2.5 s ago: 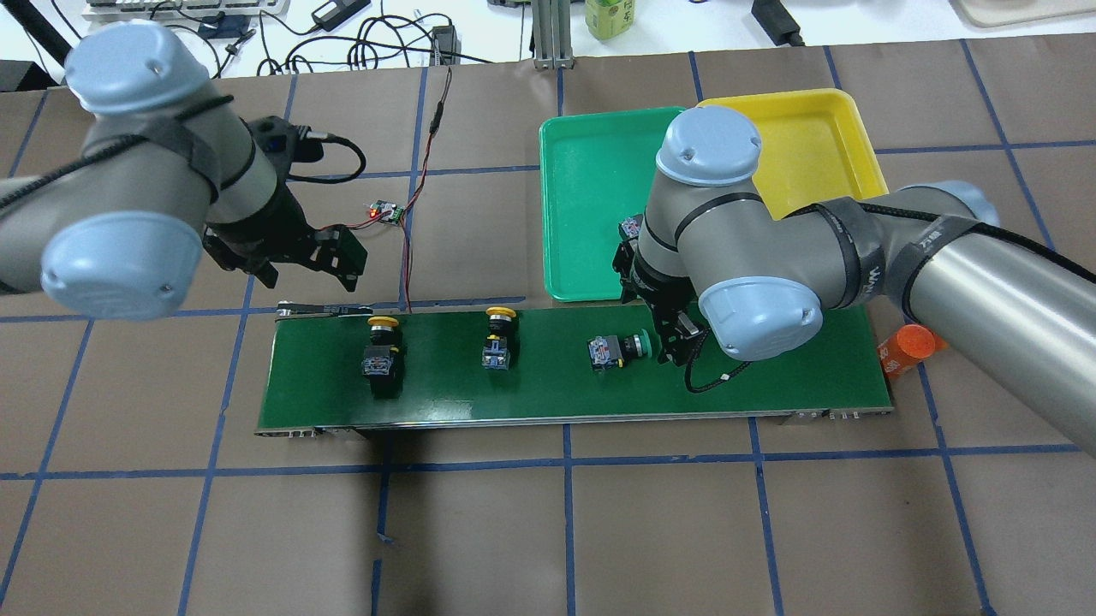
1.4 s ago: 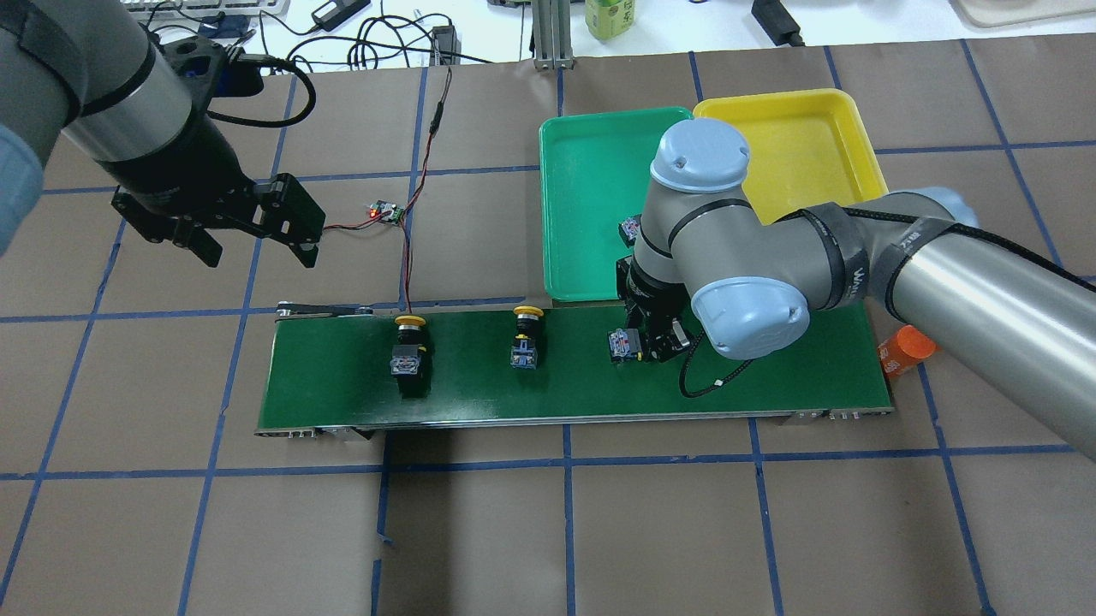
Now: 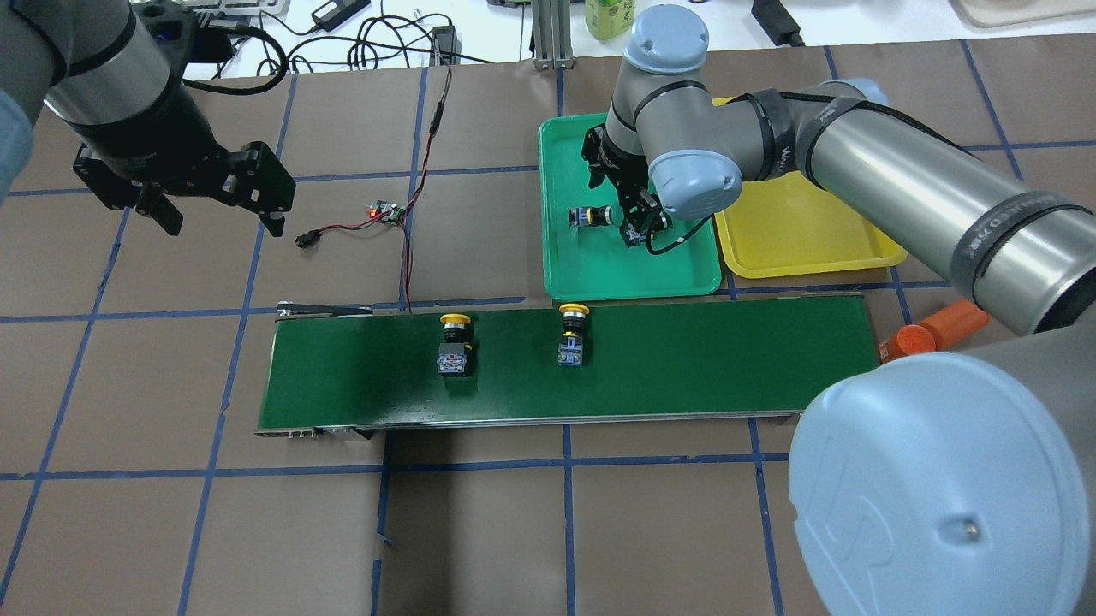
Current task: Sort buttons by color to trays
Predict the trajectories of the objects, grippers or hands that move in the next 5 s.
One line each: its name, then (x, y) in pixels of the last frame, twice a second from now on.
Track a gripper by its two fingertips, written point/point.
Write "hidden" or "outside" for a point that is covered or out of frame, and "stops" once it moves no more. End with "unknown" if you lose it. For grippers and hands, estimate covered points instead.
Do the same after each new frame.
narrow yellow-capped push button: (572, 335) (586, 335) (600, 334) (612, 334) (625, 334) (639, 333) (653, 332) (668, 332) (682, 333) (697, 312) (732, 226)
wide yellow-capped push button: (454, 346) (468, 345) (481, 344) (494, 344) (507, 343) (521, 342) (535, 341) (549, 341) (564, 341) (577, 339) (589, 339)
robot's left gripper: (180, 227)/(274, 228) (177, 224)/(271, 224) (175, 220)/(270, 220) (180, 220)/(274, 219) (182, 226)/(276, 225) (191, 227)/(284, 225) (201, 227)/(292, 223) (204, 228)/(295, 224) (204, 226)/(295, 222) (209, 228)/(300, 222) (214, 226)/(303, 221)
robot's right gripper: (600, 187)/(627, 226) (632, 178)/(685, 217) (682, 221)/(762, 242) (678, 275)/(758, 293) (677, 284)/(758, 293) (675, 309)/(754, 317) (659, 336)/(733, 344) (646, 345)/(717, 352) (655, 345)/(709, 352) (675, 340)/(700, 345) (714, 241)/(739, 248)

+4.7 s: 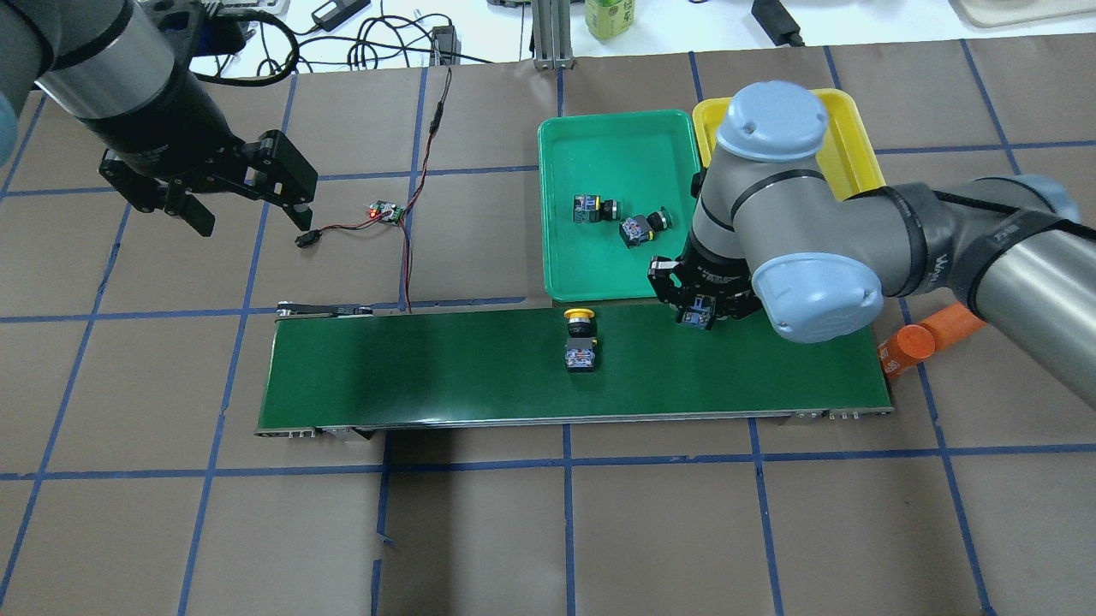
narrow yellow-capped push button: (702, 299) (745, 202) (778, 171) (796, 178) (788, 192) (788, 192) (788, 192) hidden hidden hidden hidden
wide yellow-capped push button: (581, 339) (593, 339) (607, 338) (620, 337) (633, 337) (647, 337) (661, 336) (675, 335) (688, 335) (701, 335) (707, 331)
robot's right gripper: (682, 318)/(707, 323) (727, 215)/(751, 221) (763, 183)/(785, 186) (787, 188)/(811, 191) (782, 177)/(851, 183) (770, 234)/(855, 237) (743, 307)/(825, 309) (700, 299)/(775, 305) (673, 305)/(743, 310) (674, 321)/(738, 326) (694, 332)/(723, 335)

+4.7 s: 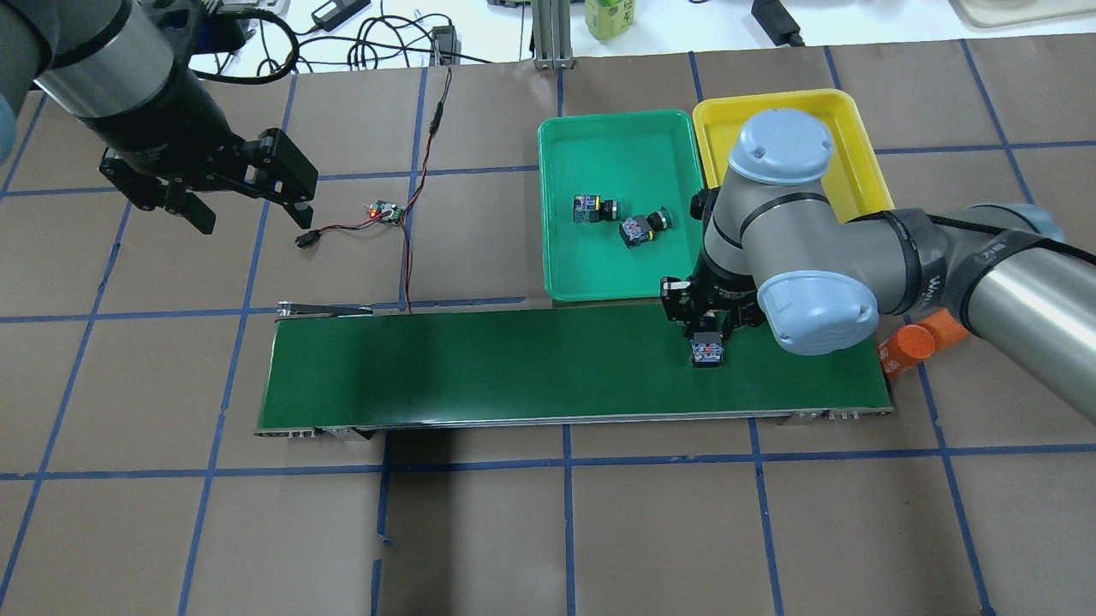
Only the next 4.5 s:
wide yellow-capped push button: (706, 335) (712, 315) (725, 269) (740, 238) (755, 207) (759, 200) (759, 200) hidden (759, 200) (759, 200)
robot's right gripper: (683, 327)/(730, 331) (696, 324)/(725, 328) (719, 221)/(749, 225) (756, 172)/(783, 175) (759, 170)/(793, 174) (760, 148)/(830, 156) (755, 191)/(846, 194) (756, 239)/(857, 241) (758, 260)/(858, 262) (792, 253)/(895, 261)

